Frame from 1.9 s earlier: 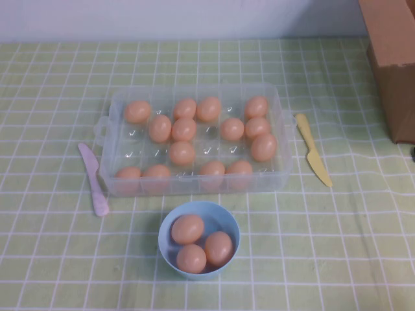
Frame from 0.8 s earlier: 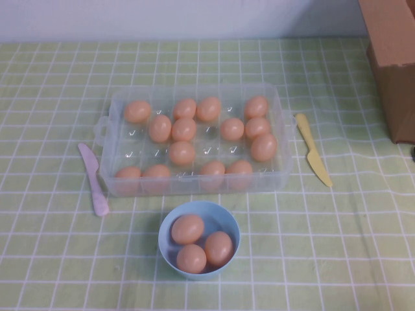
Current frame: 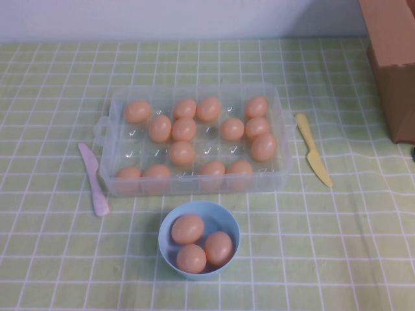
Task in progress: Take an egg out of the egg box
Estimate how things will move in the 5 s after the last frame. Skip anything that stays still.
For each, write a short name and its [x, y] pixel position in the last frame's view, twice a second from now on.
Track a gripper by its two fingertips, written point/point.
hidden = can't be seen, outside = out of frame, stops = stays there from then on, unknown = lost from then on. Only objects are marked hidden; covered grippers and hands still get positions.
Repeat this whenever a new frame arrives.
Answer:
robot's right gripper: outside outside outside [313, 182]/[314, 182] [238, 141]/[260, 140] [227, 147]/[252, 147] [233, 145]/[259, 144] [231, 162]/[259, 161] [230, 166]/[258, 166] [227, 170]/[255, 171] [228, 169]/[250, 169]

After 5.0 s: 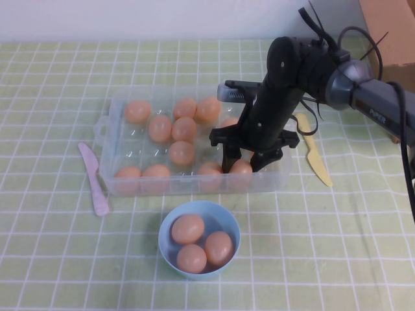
brown egg: [240, 174] [239, 155] [239, 135] [237, 126] [228, 163] [218, 199] [215, 216] stops
brown egg: [191, 259] [191, 259] [191, 259] [191, 259] [191, 259] [191, 259] [187, 255] [184, 253] stops
robot's right gripper: [228, 169]/[250, 169] [228, 169]/[249, 169] [225, 123]/[247, 123] [233, 140]/[258, 137] [205, 197]/[230, 189] [198, 209]/[220, 201] [204, 212]/[225, 203] [198, 208]/[227, 196] [249, 201]/[255, 198] [345, 287]/[345, 287] [371, 277]/[372, 277]

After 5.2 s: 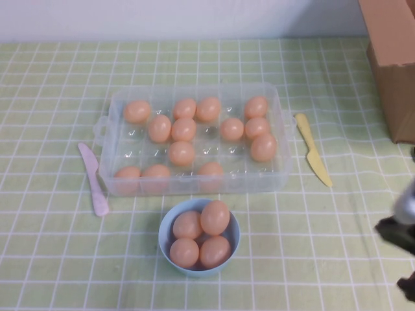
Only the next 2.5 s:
robot's right gripper: [383, 232]/[383, 232] outside outside outside outside outside

